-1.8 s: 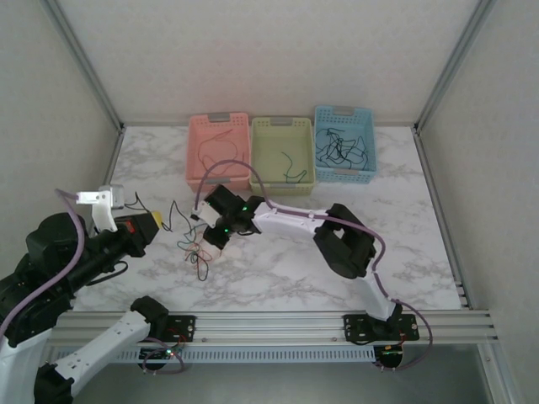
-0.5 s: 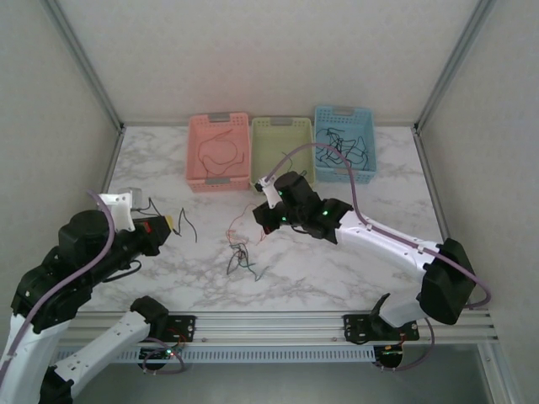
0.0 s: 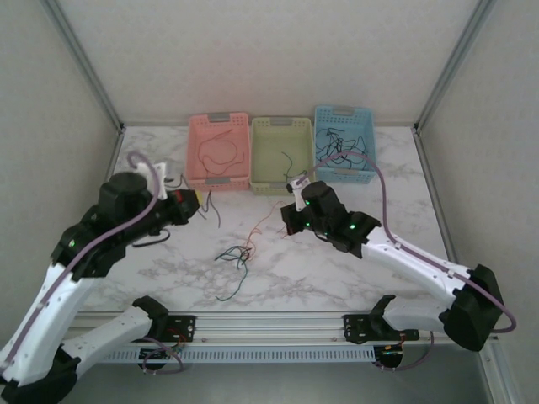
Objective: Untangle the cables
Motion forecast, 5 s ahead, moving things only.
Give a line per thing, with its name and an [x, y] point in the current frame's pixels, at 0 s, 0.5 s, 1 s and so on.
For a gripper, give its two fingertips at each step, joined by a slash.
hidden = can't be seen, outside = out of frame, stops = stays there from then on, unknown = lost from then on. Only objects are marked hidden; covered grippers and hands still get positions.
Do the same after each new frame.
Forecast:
black cable: [195, 199] [285, 125] [335, 130] [341, 140] [345, 145] stops
knotted black cable: [234, 254] [269, 241] [275, 240] [275, 240] [276, 240] [279, 236] [278, 219] [273, 206] [263, 200] [245, 200] [275, 197]
orange cable: [263, 231] [293, 231] [298, 234] [298, 234] [298, 233] [300, 228] [292, 204] [283, 187] [272, 180] [255, 175] [266, 173]
robot's left gripper: [195, 193]/[195, 193] [285, 111]/[285, 111] [338, 118]/[339, 118] [341, 134]/[343, 133] [327, 154]/[350, 151] [309, 106]/[335, 107] [224, 158]/[252, 162] [208, 217]/[230, 219] [225, 213]/[244, 217] [229, 213]/[250, 217] [232, 213]/[251, 217]
robot's right gripper: [283, 208]/[283, 208] [314, 219]/[314, 219] [324, 228]/[325, 228] [324, 228]/[324, 227] [322, 225]/[322, 225] [324, 222]/[324, 222] [310, 174]/[310, 174] [287, 166]/[287, 166] [272, 161]/[272, 161] [263, 145]/[263, 145] [260, 141]/[260, 141]

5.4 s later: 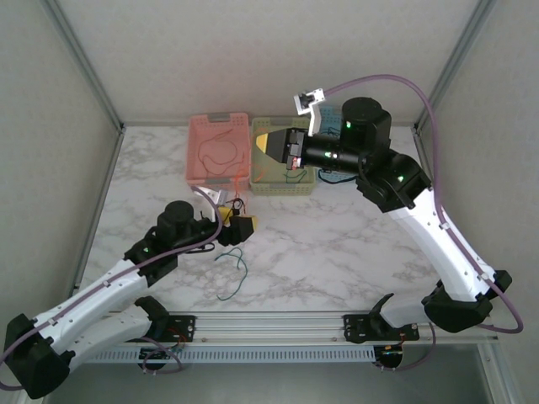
knotted black cable: [234, 207] [259, 204] [237, 206] [241, 203] [230, 200] [197, 192] [175, 200] [165, 201] [160, 199] [157, 199] [155, 200]
orange cable: [248, 174] [259, 175] [249, 175] [256, 176] [268, 168] [298, 151] [309, 152] [337, 150] [442, 141] [318, 137] [254, 141]
robot's left gripper: [236, 209]/[254, 215] [240, 210]/[244, 211] [236, 209]/[248, 213] [241, 212]/[242, 212] [229, 213]/[230, 213] [190, 209]/[191, 209] [168, 214]/[168, 214] [154, 215]/[154, 215] [149, 215]/[150, 215] stops
robot's right gripper: [258, 140]/[258, 140] [258, 141]/[258, 141] [257, 142]/[257, 142] [260, 141]/[261, 141] [295, 128]/[295, 128] [418, 112]/[418, 112] [439, 112]/[439, 112] [436, 100]/[436, 100] [457, 88]/[457, 88] [329, 102]/[329, 102] [268, 61]/[268, 61]

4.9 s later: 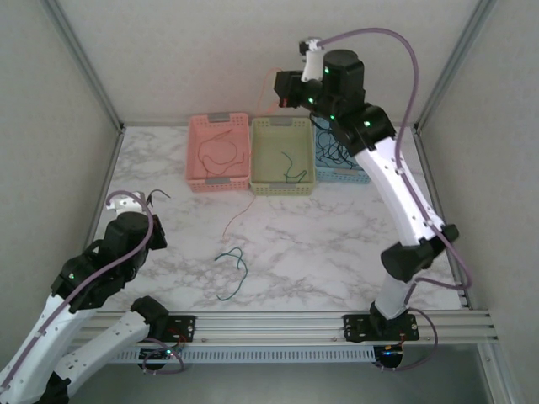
knotted black cable: [155, 199] [156, 200] [156, 200] [157, 200] [157, 200] [169, 205] [198, 209] [206, 209] [206, 210] [209, 207] [215, 205]
orange cable: [257, 145] [240, 127] [224, 109] [221, 123] [222, 145] [223, 155] stops
robot's left gripper: [146, 216]/[147, 216] [147, 217]/[147, 217] [148, 217]/[149, 217] [148, 217]/[149, 217] [149, 217]/[150, 217] [159, 217]/[160, 217] [198, 222]/[198, 222] [205, 221]/[205, 221] [205, 221]/[206, 221] [200, 219]/[201, 219] [200, 216]/[200, 217]
robot's right gripper: [277, 75]/[277, 75] [246, 27]/[247, 27] [229, 52]/[229, 52] [225, 99]/[228, 100] [211, 116]/[228, 119] [202, 133]/[215, 132] [248, 156]/[258, 146] [220, 218]/[225, 206] [218, 212]/[218, 212] [234, 201]/[235, 201] [253, 192]/[253, 192]

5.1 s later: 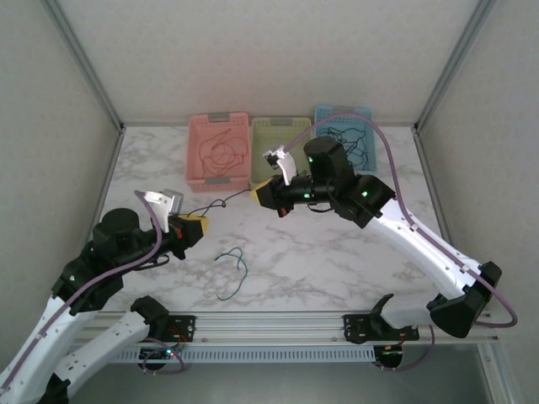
knotted black cable: [216, 205] [249, 166] [327, 155] [351, 152] [346, 152] stops
green cable: [234, 269] [234, 269] [234, 269] [234, 269] [234, 269] [234, 269] [234, 269] [231, 267] [224, 262] [270, 170] [275, 146]
robot's left gripper: [200, 216]/[200, 217] [173, 219]/[201, 225] [162, 220]/[193, 223] [161, 221]/[193, 224] [161, 221]/[192, 224] [142, 221]/[175, 221] stops
robot's right gripper: [254, 191]/[255, 191] [287, 158]/[287, 158] [366, 137]/[366, 137] [359, 130]/[371, 135] [349, 139]/[365, 146] [264, 232]/[277, 230] [230, 251]/[242, 247] [231, 262]/[243, 257] [237, 255]/[237, 254] [266, 170]/[266, 170] [294, 135]/[294, 135]

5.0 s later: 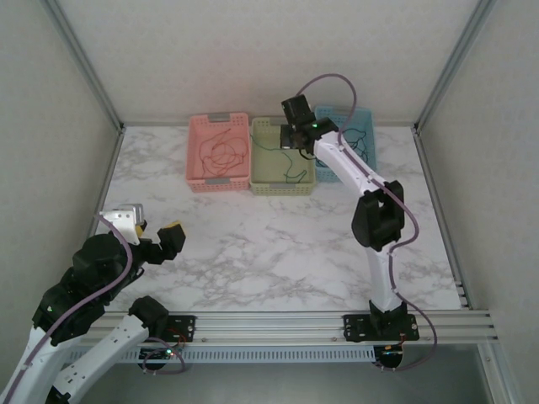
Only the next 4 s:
robot's left gripper: [141, 221]/[174, 220] [140, 221]/[174, 220] [140, 221]/[174, 219] [147, 214]/[181, 204] [132, 213]/[163, 200] [143, 205]/[172, 196] [148, 199]/[177, 192] stops
robot's right gripper: [294, 136]/[294, 136] [289, 142]/[299, 143] [297, 142]/[311, 143] [347, 180]/[379, 185] [377, 209]/[404, 221] [376, 194]/[401, 204] [360, 194]/[388, 200] stops

